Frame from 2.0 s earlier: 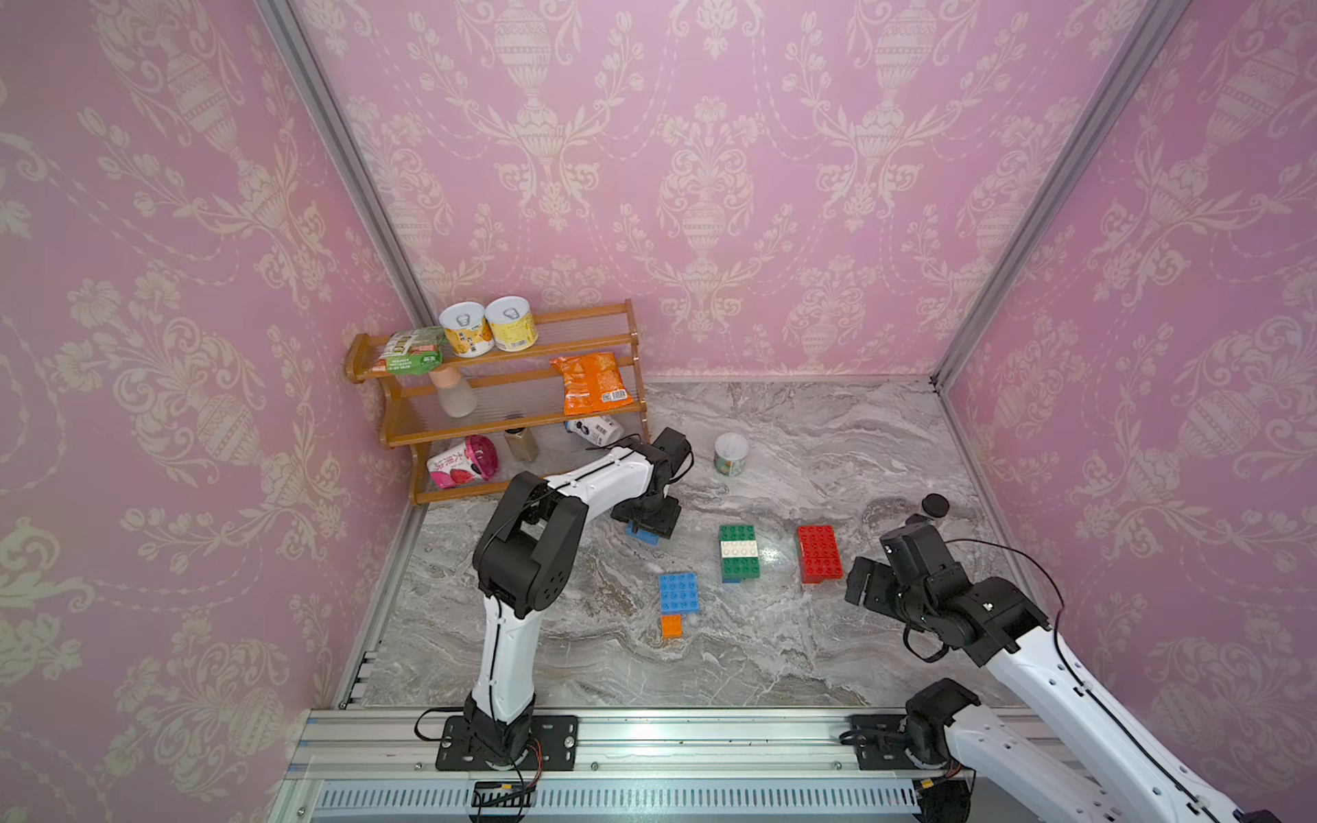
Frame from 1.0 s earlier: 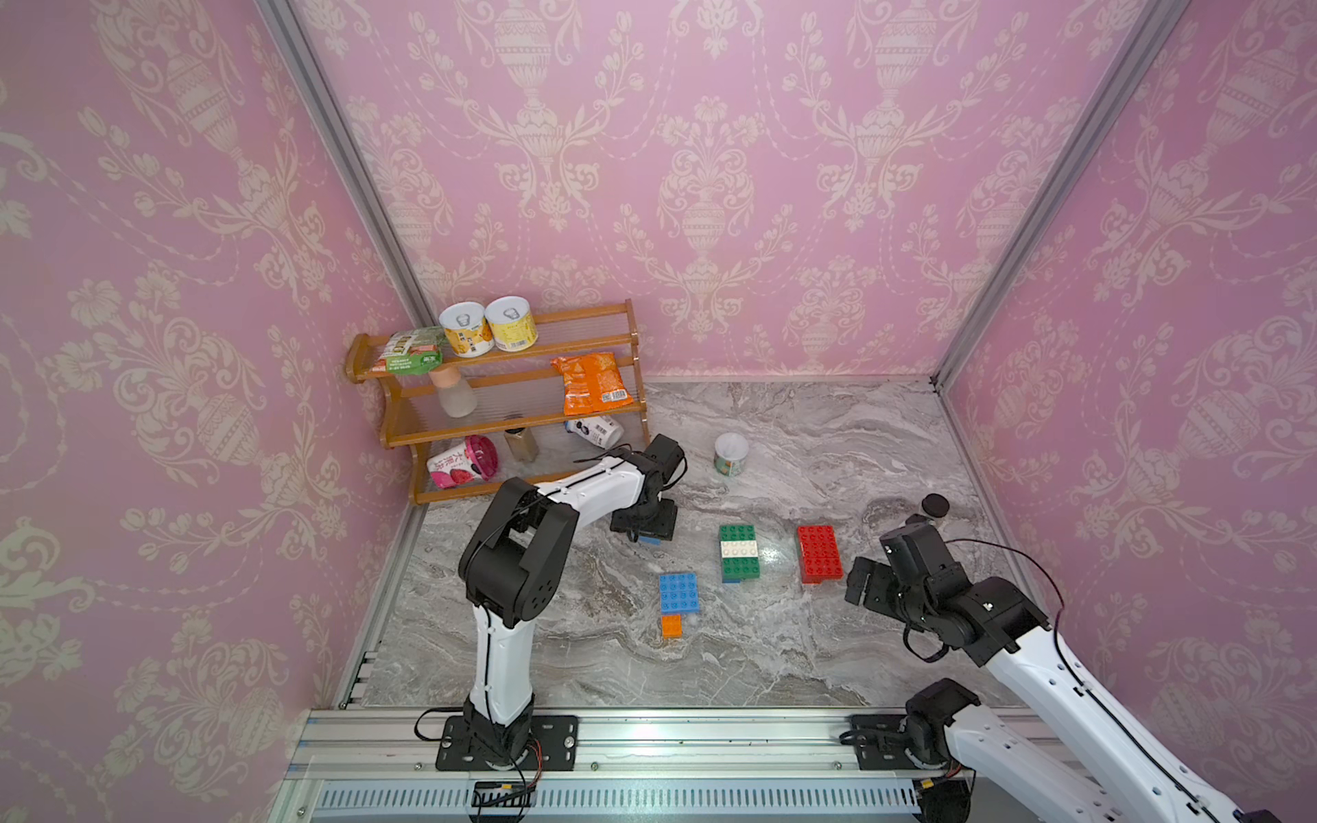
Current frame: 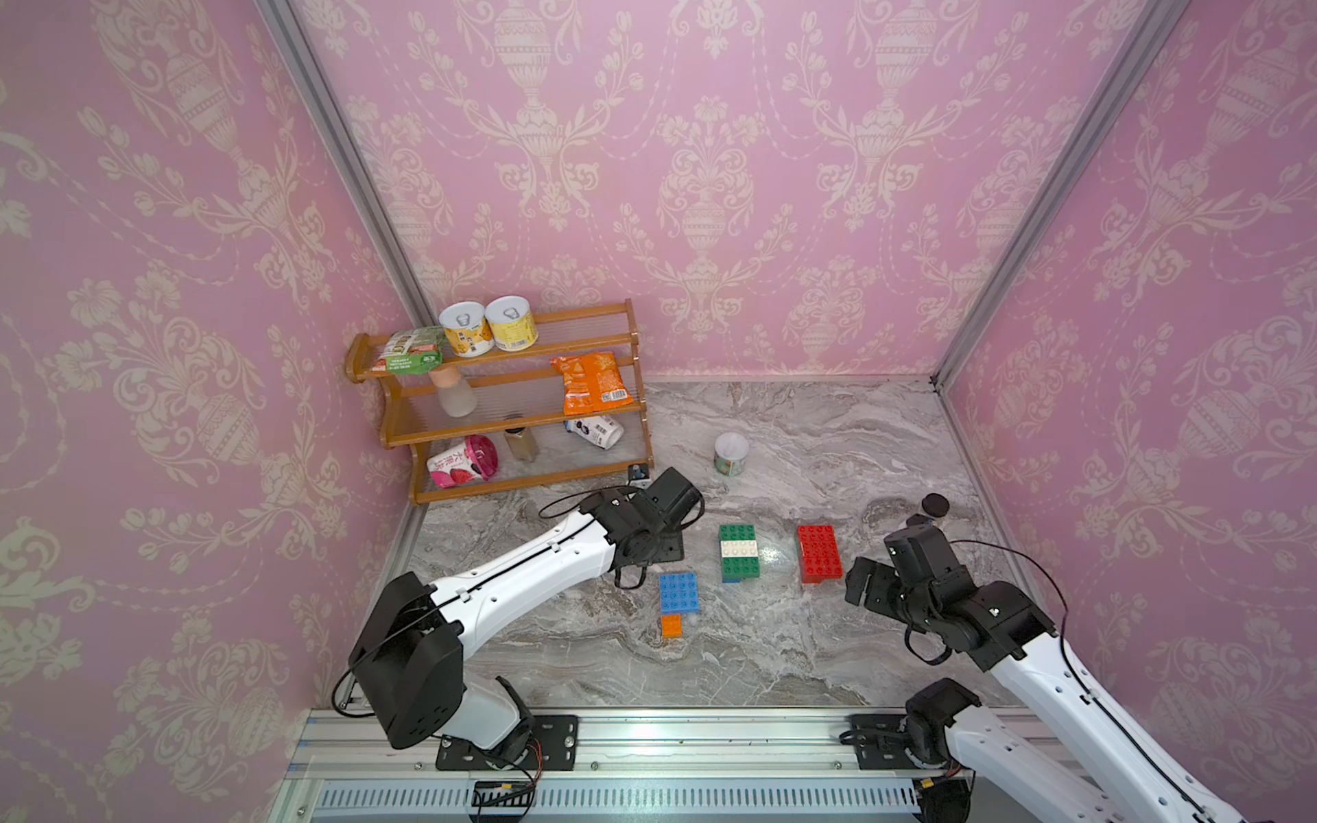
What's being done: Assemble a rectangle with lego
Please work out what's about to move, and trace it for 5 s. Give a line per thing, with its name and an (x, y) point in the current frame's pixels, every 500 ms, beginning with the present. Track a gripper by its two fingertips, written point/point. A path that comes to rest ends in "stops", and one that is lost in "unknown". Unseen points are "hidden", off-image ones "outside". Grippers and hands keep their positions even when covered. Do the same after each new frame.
robot's left gripper: (632, 545)/(669, 540) (661, 603)/(700, 599) (659, 620)/(697, 617) (658, 620)/(696, 617) (663, 619)/(700, 616) (663, 619)/(700, 615) (661, 619)/(698, 615) (663, 619)/(700, 615) (662, 620)/(699, 615) (663, 616)/(699, 614) (655, 593)/(690, 594)

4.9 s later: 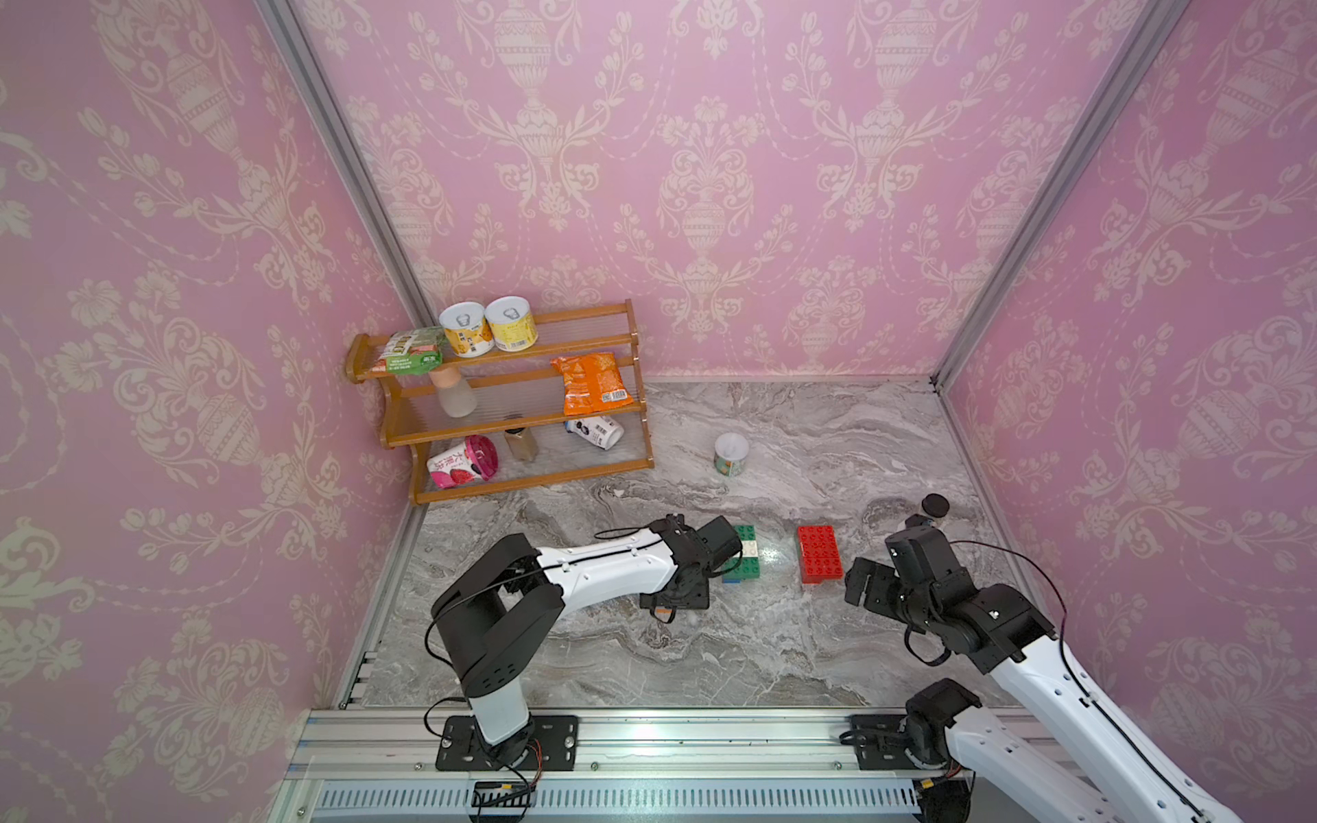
robot's left gripper: (655, 596)/(691, 596) (654, 591)/(689, 592) (646, 585)/(696, 586) (641, 561)/(696, 559) (523, 536)/(578, 511) (467, 537)/(522, 509) (468, 530)/(523, 512) (488, 511)/(540, 501) (502, 504)/(551, 498) stops
robot's right gripper: (847, 577)/(903, 595) (847, 577)/(904, 595) (847, 577)/(904, 595) (849, 576)/(905, 594) (846, 549)/(906, 562) (850, 508)/(909, 511) (859, 492)/(916, 496) (854, 491)/(907, 496) (849, 484)/(900, 488) (828, 488)/(873, 484) (856, 498)/(906, 504)

